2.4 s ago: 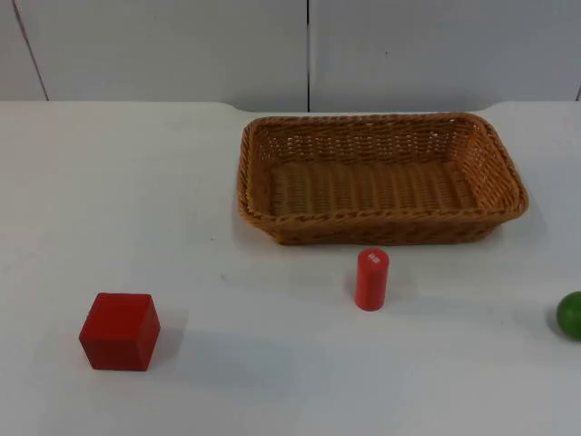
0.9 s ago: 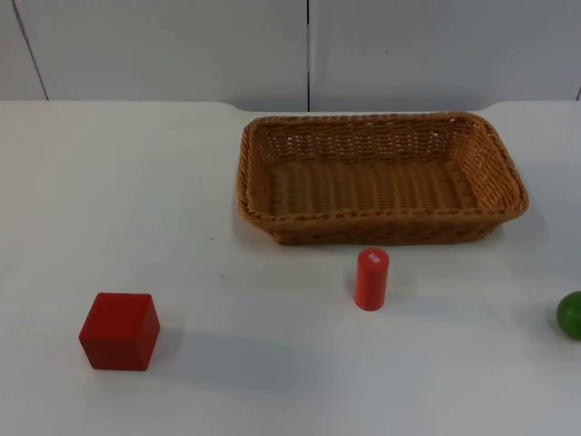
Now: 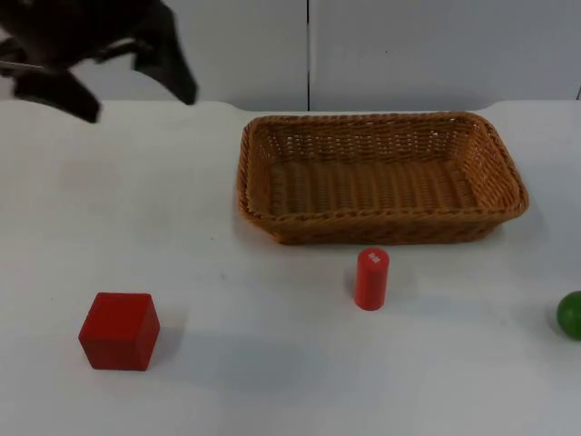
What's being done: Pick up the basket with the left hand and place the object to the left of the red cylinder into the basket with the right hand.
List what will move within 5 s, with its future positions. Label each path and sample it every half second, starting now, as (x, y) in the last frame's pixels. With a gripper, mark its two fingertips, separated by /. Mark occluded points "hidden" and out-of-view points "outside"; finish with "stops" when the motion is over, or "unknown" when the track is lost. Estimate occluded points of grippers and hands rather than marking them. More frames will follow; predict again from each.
brown wicker basket: (382, 177) (382, 177) (382, 177) (392, 173) (392, 89) hidden (350, 18) (347, 13) (343, 5) (335, 4) (331, 5)
robot's left gripper: (103, 111)/(179, 96) (222, 156)/(285, 148) (248, 192)/(294, 187) (275, 178)/(284, 176) (263, 91)/(272, 87) outside outside (197, 15)/(207, 10) (201, 11)/(211, 5) (193, 14)/(203, 8) (191, 15)/(201, 9)
robot's right gripper: outside outside outside outside outside outside outside (441, 300)/(509, 237) (222, 383)/(278, 299) (101, 361)/(158, 279) (75, 389)/(122, 311)

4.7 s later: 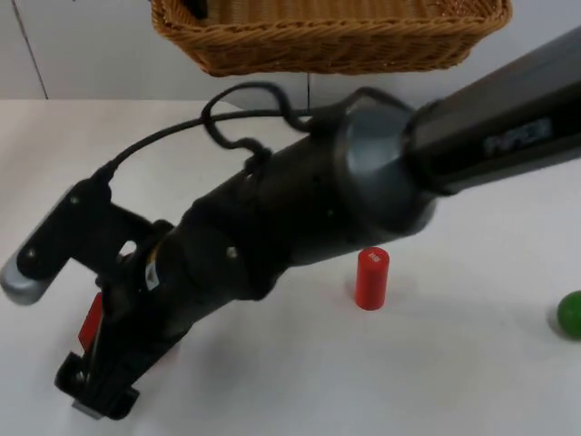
brown wicker basket: (331, 5) (330, 5) (330, 5) (336, 3) (339, 7) (342, 23) (342, 26) (340, 31) (338, 35) (337, 40) (332, 105)
red cube: (120, 332) (110, 339) (143, 325) (247, 285) (368, 174) (461, 2) hidden (374, 18) (373, 25) (372, 33) (367, 103)
robot's left gripper: (191, 14)/(201, 9) (190, 15)/(200, 9) (191, 14)/(201, 9) (201, 11)/(211, 5) (201, 13)/(211, 7) (203, 39)/(212, 34) (203, 39)/(212, 34) (201, 42)/(211, 36) (202, 46)/(212, 41) (202, 46)/(212, 42) (210, 110)/(219, 106)
robot's right gripper: (84, 381)/(137, 297) (83, 371)/(111, 327) (110, 355)/(140, 309) (238, 339)/(267, 291) (352, 192)/(385, 154) outside outside (332, 28)/(394, 0) outside stops

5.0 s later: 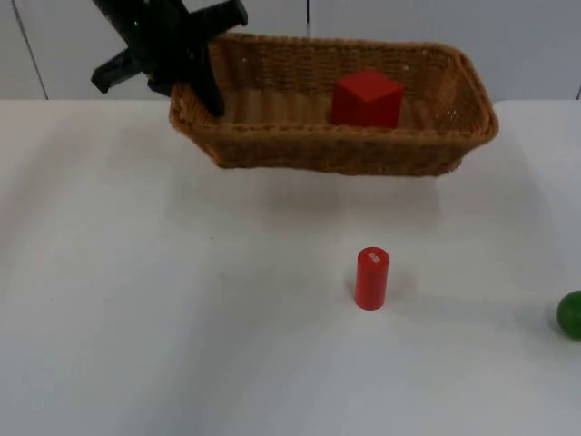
brown wicker basket: (332, 105) (316, 170) (311, 175) stops
red cube: (367, 103) (348, 170) (344, 176) stops
robot's left gripper: (210, 110)/(219, 106) (205, 174)/(214, 171) (171, 184)/(230, 168) (137, 129)/(203, 119) (126, 87)/(205, 78) outside outside outside stops

